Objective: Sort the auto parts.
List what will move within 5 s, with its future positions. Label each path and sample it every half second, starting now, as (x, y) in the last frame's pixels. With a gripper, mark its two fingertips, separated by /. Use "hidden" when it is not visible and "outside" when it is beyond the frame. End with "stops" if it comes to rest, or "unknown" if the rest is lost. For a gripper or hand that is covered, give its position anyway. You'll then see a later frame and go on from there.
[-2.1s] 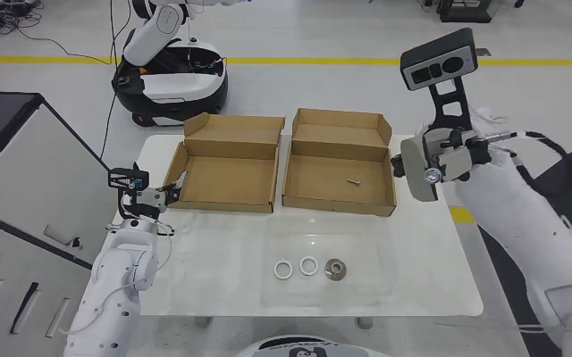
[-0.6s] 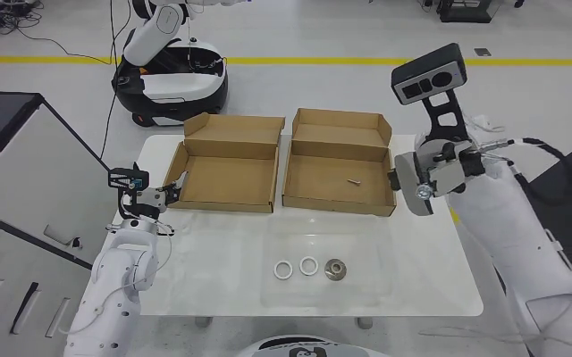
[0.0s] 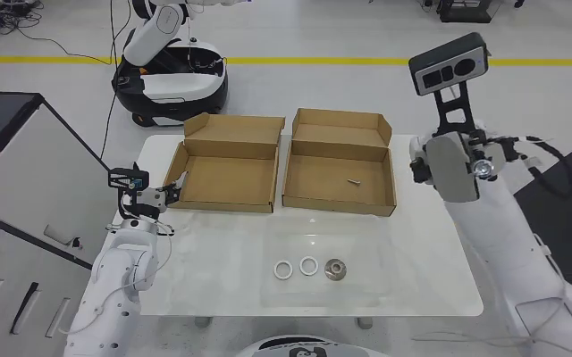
small silver bolt: (483, 169) (416, 171) (433, 162) (440, 158) (390, 147) (339, 138) (328, 135) (334, 143) (335, 139) hidden hidden
robot's right gripper: (471, 173)/(469, 174) (412, 175)/(410, 175) (434, 163)/(432, 164) (434, 163)/(432, 164) (392, 154)/(391, 154) (331, 144)/(331, 144) (327, 131)/(327, 131) (336, 144)/(337, 144) (336, 137)/(336, 137) (341, 146)/(341, 145) (342, 163)/(343, 162)

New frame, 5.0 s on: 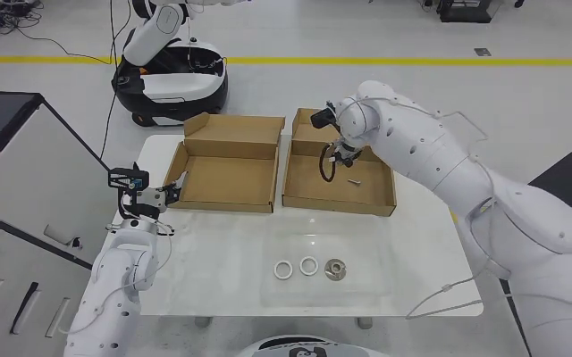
robot's right gripper: (342, 163)/(343, 162) (345, 167)/(346, 167) (349, 172)/(350, 171) (350, 179)/(351, 179) (350, 182)/(351, 182) (338, 179)/(360, 174) (327, 164)/(371, 151) (322, 159)/(366, 152) (354, 146)/(368, 159) (414, 143)/(397, 166) (414, 143)/(397, 166)

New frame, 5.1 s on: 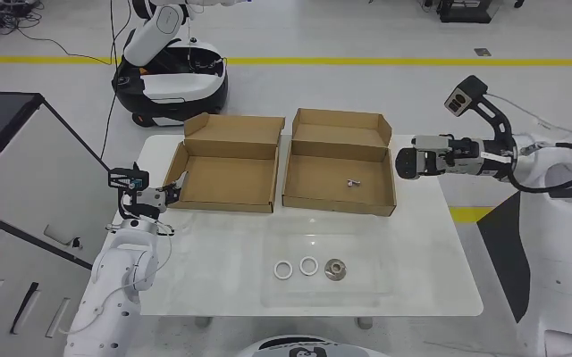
robot's left gripper: (133, 166)/(190, 174) (162, 145)/(220, 168) (205, 143)/(257, 178) (205, 143)/(257, 178) (217, 138)/(266, 178) (284, 142)/(319, 194) (312, 173)/(339, 228) (312, 173)/(339, 228) (318, 207)/(340, 264) (323, 222)/(345, 276) (324, 224)/(344, 279)

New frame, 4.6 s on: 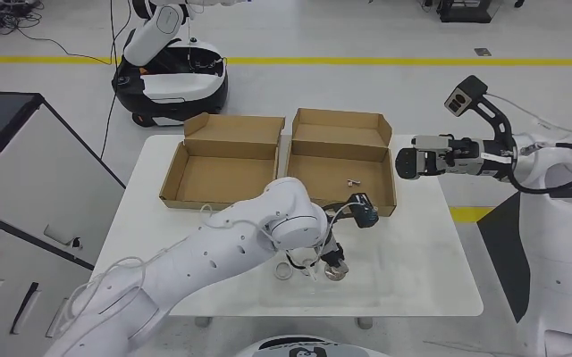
robot's left gripper: (324, 222)/(346, 276) (326, 227)/(345, 283) (327, 233)/(347, 288) (329, 238)/(346, 293) (328, 248)/(337, 285) (329, 253)/(337, 282) (331, 256)/(337, 283) (332, 256)/(339, 285) (334, 263)/(337, 276) (336, 263)/(338, 274) (332, 258)/(337, 278)

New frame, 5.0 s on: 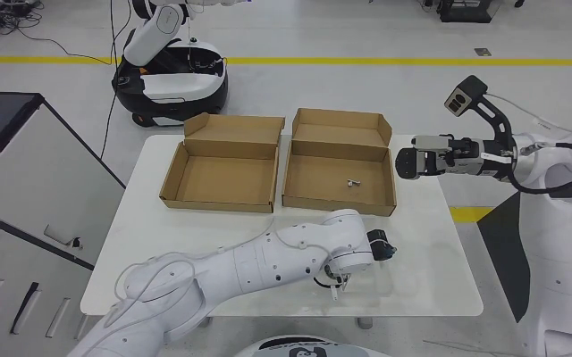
round metal flange: (335, 270) (335, 270) (335, 270) (340, 266) (342, 264) hidden (330, 240) (315, 225) (312, 211) (288, 185) (272, 175)
robot's left gripper: (332, 258)/(337, 278) (333, 258)/(338, 279) (332, 257)/(338, 282) (335, 265)/(337, 274) (346, 251)/(348, 260) (343, 242)/(345, 252) (329, 237)/(333, 245) (308, 220)/(312, 228) (311, 211)/(315, 218) (291, 177)/(289, 182) (271, 170)/(265, 175)

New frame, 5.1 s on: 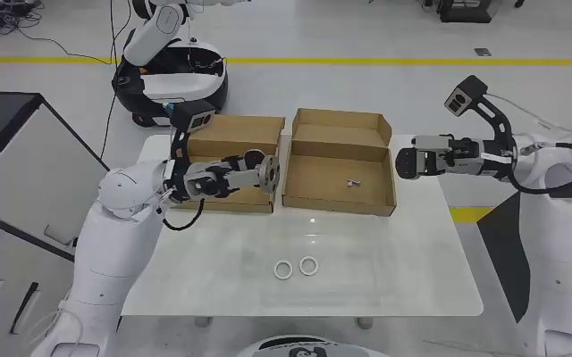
round metal flange: (269, 174) (269, 174) (269, 174) (268, 173) (263, 167) (204, 145) (158, 130) (150, 127) (151, 127) (176, 127) (143, 120)
robot's left gripper: (271, 170)/(265, 175) (271, 170)/(265, 175) (271, 170)/(265, 175) (271, 170)/(265, 175) (270, 167)/(264, 172) (218, 140)/(202, 144) (164, 124)/(142, 128) (126, 109)/(100, 112) (146, 120)/(122, 122) (190, 126)/(169, 128) (159, 120)/(136, 121)

